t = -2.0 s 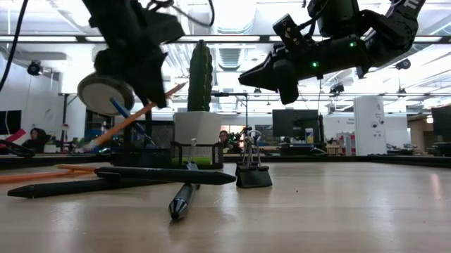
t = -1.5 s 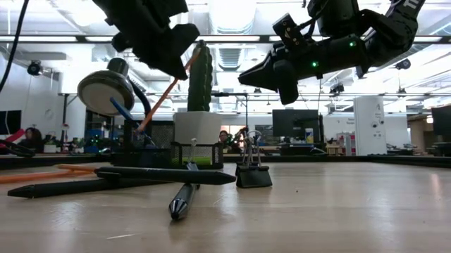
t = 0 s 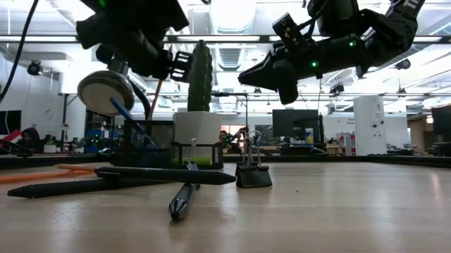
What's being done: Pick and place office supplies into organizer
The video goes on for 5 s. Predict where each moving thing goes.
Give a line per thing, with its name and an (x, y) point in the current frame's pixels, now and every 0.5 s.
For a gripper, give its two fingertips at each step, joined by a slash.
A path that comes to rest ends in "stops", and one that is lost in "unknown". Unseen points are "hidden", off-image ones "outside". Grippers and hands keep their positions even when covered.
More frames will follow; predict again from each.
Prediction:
orange pencil: (160, 84) (161, 89) (162, 95) (165, 103) (167, 112) (169, 120) (171, 126) stops
robot's left gripper: (163, 71)/(164, 71) (161, 77)/(161, 77) (164, 85)/(165, 86) (165, 89)/(168, 90) (167, 88)/(171, 89) (192, 91)/(195, 93) (202, 108)/(202, 109) (148, 131)/(143, 132) (113, 148)/(104, 151) (103, 161)/(92, 165) (103, 162)/(92, 166)

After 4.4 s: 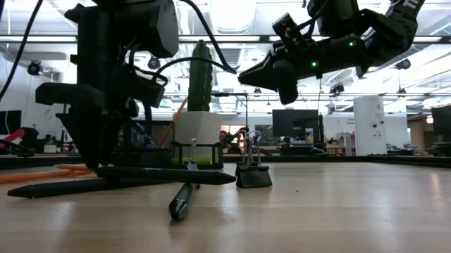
orange pencil: (111, 171) (111, 171) (111, 171) (111, 171) (114, 170) (117, 169) (128, 149) (156, 110) (178, 76) (179, 60) (171, 63)
robot's left gripper: (105, 160)/(94, 164) (103, 162)/(92, 166) (97, 169)/(85, 174) (96, 171)/(88, 174) (94, 173)/(93, 173) (102, 168)/(102, 168) (106, 153)/(106, 154) (147, 112)/(147, 112) (172, 81)/(172, 82) (173, 65)/(174, 66) (165, 72)/(165, 72)

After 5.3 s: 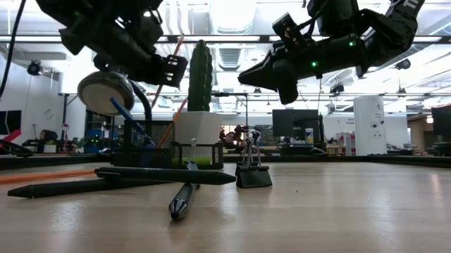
orange pencil: (166, 73) (162, 80) (159, 84) (167, 91) (173, 98) (173, 102) (174, 106) (171, 112) (164, 126) (161, 132) (161, 132)
robot's left gripper: (162, 80)/(163, 80) (156, 87)/(157, 87) (156, 92)/(157, 92) (163, 98)/(163, 98) (169, 105)/(169, 105) (170, 107)/(170, 107) (170, 111)/(171, 111) (170, 112)/(173, 112) (170, 110)/(175, 111) (191, 91)/(195, 92) (190, 78)/(192, 70)

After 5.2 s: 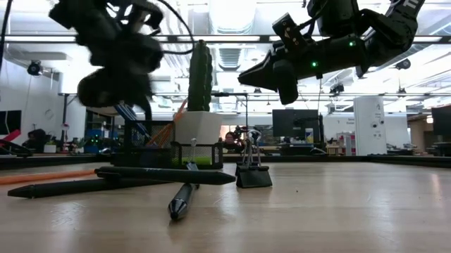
robot's left gripper: (149, 103)/(153, 96) (81, 122)/(89, 118) (43, 150)/(50, 150) (46, 160)/(52, 161) (41, 168)/(48, 170) (39, 174)/(46, 176) (42, 175)/(43, 176) (50, 165)/(50, 165) (68, 159)/(68, 159) (68, 158)/(68, 158) (48, 151)/(54, 148)

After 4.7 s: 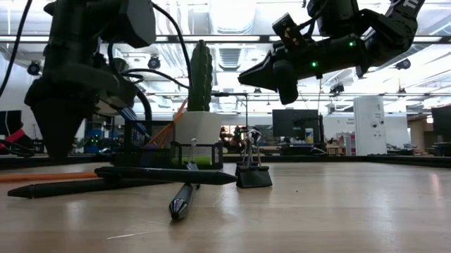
orange pencil: (51, 176) (51, 176) (51, 176) (51, 176) (51, 176) (51, 176) (50, 177) (49, 178) (49, 170) (83, 136) (121, 117)
robot's left gripper: (59, 157)/(60, 157) (42, 152)/(48, 151) (28, 164)/(25, 167) (22, 168)/(12, 173) (20, 176)/(7, 181) (16, 179)/(6, 182) (5, 185)/(5, 185) (8, 176)/(8, 176) (8, 168)/(8, 168) (57, 137)/(57, 137) (106, 121)/(106, 121)

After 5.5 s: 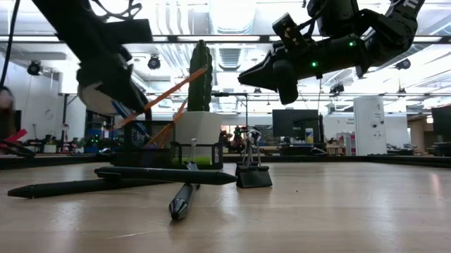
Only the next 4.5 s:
orange pencil: (159, 98) (164, 91) (169, 83) (172, 78) (170, 82) (169, 87) (168, 96) (171, 99) (170, 104) (159, 128)
robot's left gripper: (140, 108)/(140, 108) (160, 97)/(160, 97) (165, 86)/(165, 86) (160, 92)/(160, 92) (160, 91)/(160, 91) (161, 100)/(161, 100) (161, 107)/(161, 107) (163, 110)/(163, 110) stops

